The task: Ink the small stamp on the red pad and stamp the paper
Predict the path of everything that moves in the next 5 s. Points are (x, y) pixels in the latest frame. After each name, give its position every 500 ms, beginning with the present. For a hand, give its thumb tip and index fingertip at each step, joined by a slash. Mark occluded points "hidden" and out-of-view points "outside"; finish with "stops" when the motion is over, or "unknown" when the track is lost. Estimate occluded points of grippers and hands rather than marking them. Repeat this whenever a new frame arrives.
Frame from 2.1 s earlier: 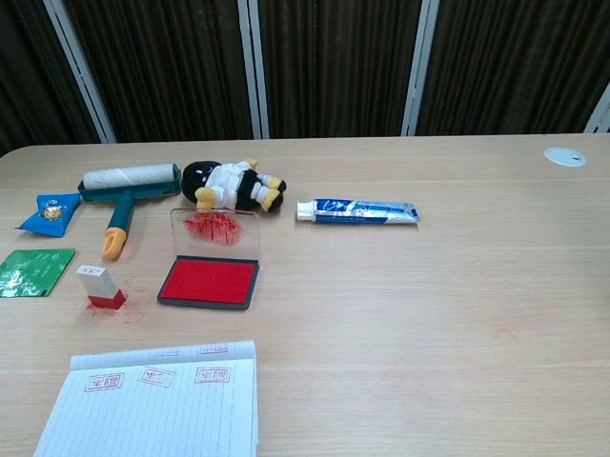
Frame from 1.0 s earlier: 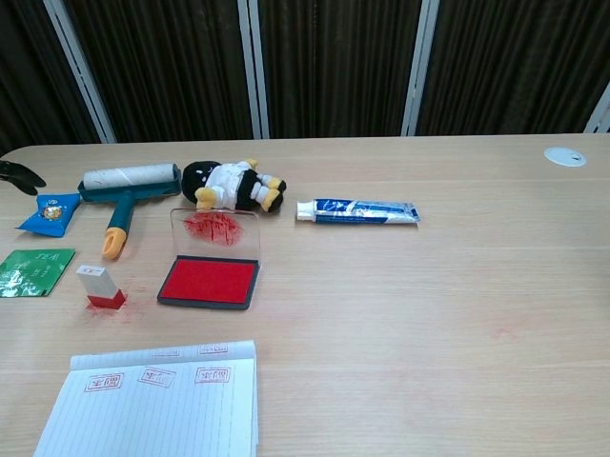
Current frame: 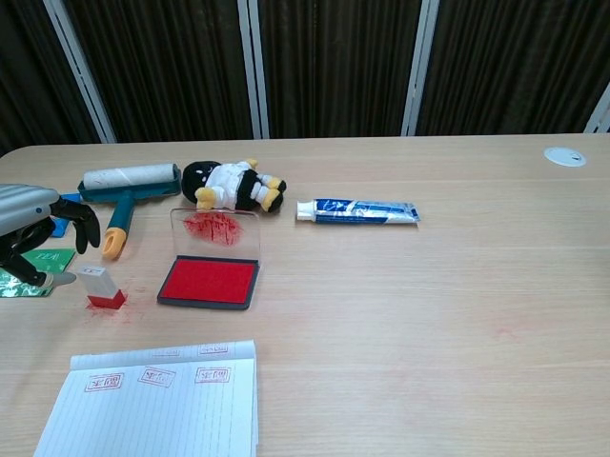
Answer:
small white stamp with red base: (101, 288) (101, 288) (101, 288) (102, 288) (111, 269) (142, 246) (181, 247) (193, 268) (194, 272) stops
five-fingered robot hand: (75, 277)/(81, 252) (87, 282)/(89, 260) (93, 284)/(93, 264) (98, 284)/(93, 269) (106, 266)/(98, 253) (137, 240)/(128, 228) (180, 239)/(170, 227) (195, 260)/(185, 249) (197, 268)/(187, 255) (199, 275)/(190, 260) (200, 277)/(192, 259)

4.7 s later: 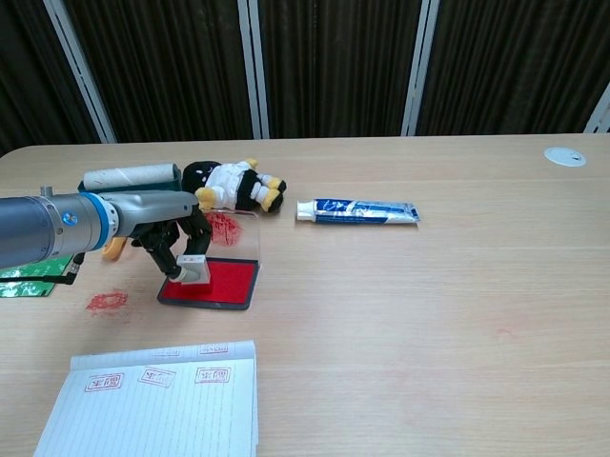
small white stamp with red base: (194, 274) (195, 274) (187, 255) (135, 290) (155, 360) (203, 373) (207, 380) (209, 386) (210, 388) (209, 386) (200, 358)
five-fingered robot hand: (199, 276)/(191, 259) (201, 277)/(193, 259) (190, 257)/(182, 238) (134, 293)/(132, 269) (152, 365)/(148, 339) (202, 377)/(198, 351) (206, 385)/(202, 360) (210, 391)/(205, 366) (212, 395)/(206, 369) (210, 394)/(205, 367) (200, 366)/(195, 338)

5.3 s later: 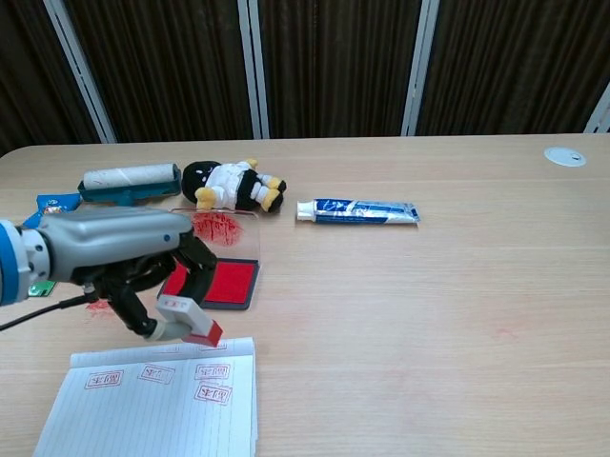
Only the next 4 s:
small white stamp with red base: (190, 320) (122, 287) (100, 287) (103, 289) (104, 286) (103, 289) (100, 293) (97, 297) (94, 300)
five-fingered robot hand: (189, 329)/(184, 301) (125, 292)/(119, 269) (104, 291)/(97, 270) (105, 292)/(103, 270) (102, 287)/(110, 264) (98, 286)/(109, 265) (66, 271)/(75, 234) (27, 252)/(33, 195) (4, 240)/(8, 171)

